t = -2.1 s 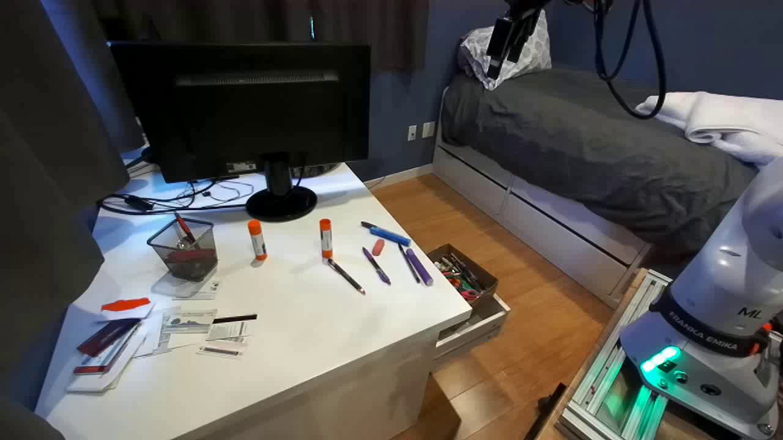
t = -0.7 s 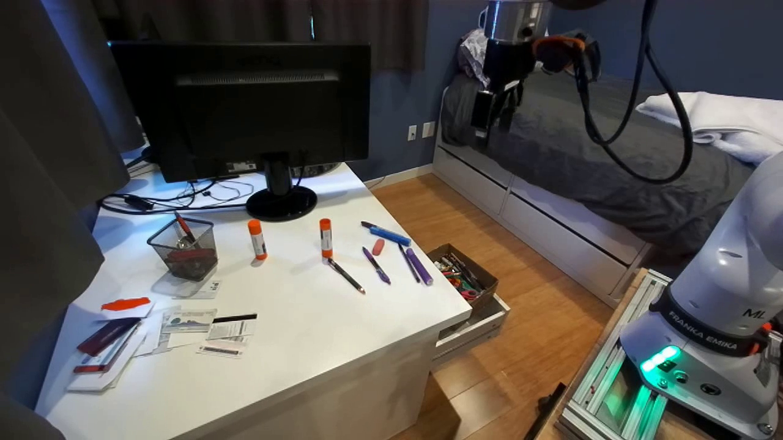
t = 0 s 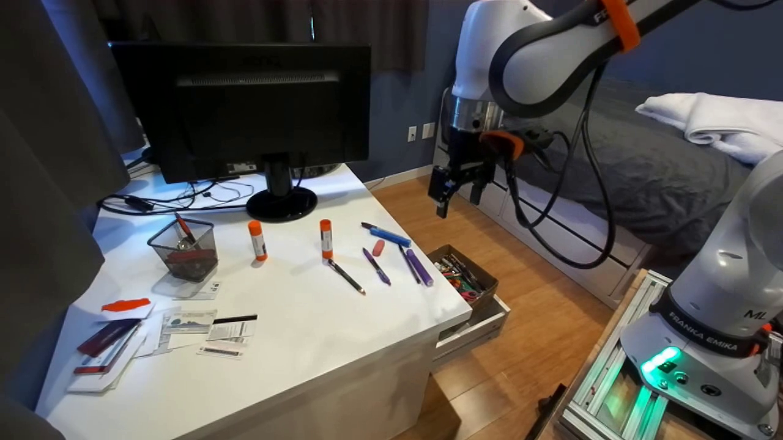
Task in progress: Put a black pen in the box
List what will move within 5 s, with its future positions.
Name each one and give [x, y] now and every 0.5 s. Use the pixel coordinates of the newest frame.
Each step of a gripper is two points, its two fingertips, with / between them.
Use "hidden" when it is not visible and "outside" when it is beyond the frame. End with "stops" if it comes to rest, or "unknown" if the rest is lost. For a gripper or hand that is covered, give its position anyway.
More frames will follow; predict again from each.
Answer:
gripper: [473, 202]/[442, 214] [469, 208]/[438, 219] [455, 221]/[426, 233] [420, 255]/[390, 270] [400, 252]/[370, 268] [385, 261]/[354, 275] [381, 267]/[350, 281] [381, 265]/[350, 278] [370, 260]/[337, 272] [358, 267]/[334, 275] [346, 272]/[340, 274]

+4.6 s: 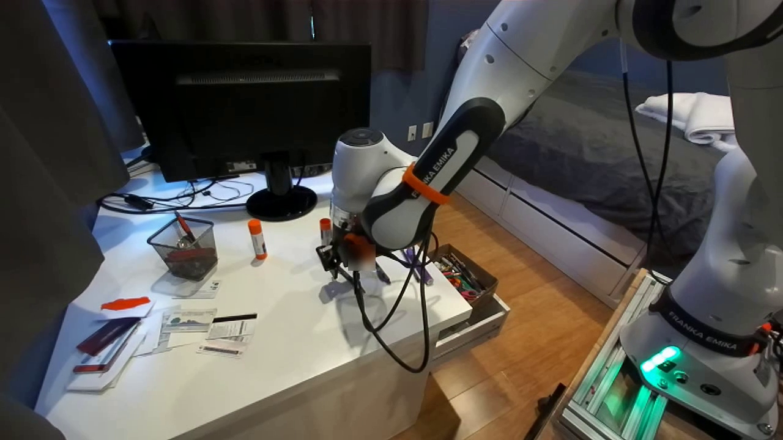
black pen: [346, 276] [344, 274] [369, 249] [396, 223] [430, 203] [473, 207] [486, 211] [486, 220] [485, 239] [474, 253] [463, 266]
gripper: [355, 268]/[335, 275] [346, 272]/[342, 273] [348, 269]/[344, 271] [381, 236]/[377, 237] [433, 198]/[429, 198] [479, 207]/[475, 208] [488, 211]/[484, 212] [489, 216]/[485, 217] [487, 239]/[484, 240] [474, 250]/[471, 250] [464, 264]/[461, 265]

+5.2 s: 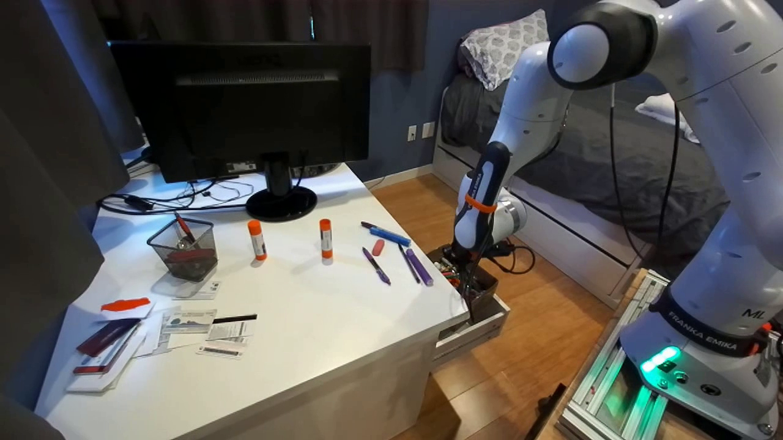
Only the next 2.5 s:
gripper: [462, 269]/[459, 270] [455, 276]/[452, 276] [450, 280]/[445, 280] [449, 267]/[431, 270] [462, 240]/[436, 244] [482, 225]/[455, 229]

